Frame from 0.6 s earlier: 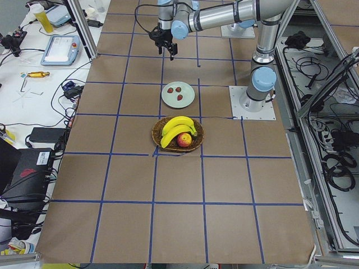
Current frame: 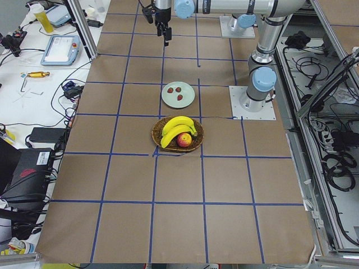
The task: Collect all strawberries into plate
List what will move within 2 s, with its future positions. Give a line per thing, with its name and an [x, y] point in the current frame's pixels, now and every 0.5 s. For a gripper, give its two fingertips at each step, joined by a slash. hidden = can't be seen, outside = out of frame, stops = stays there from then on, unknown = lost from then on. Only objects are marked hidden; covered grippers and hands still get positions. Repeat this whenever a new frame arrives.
robot's left gripper: [166, 47]/[160, 38] [171, 49]/[172, 38] [170, 38]/[174, 26] [167, 43]/[170, 33] [166, 45]/[169, 34]

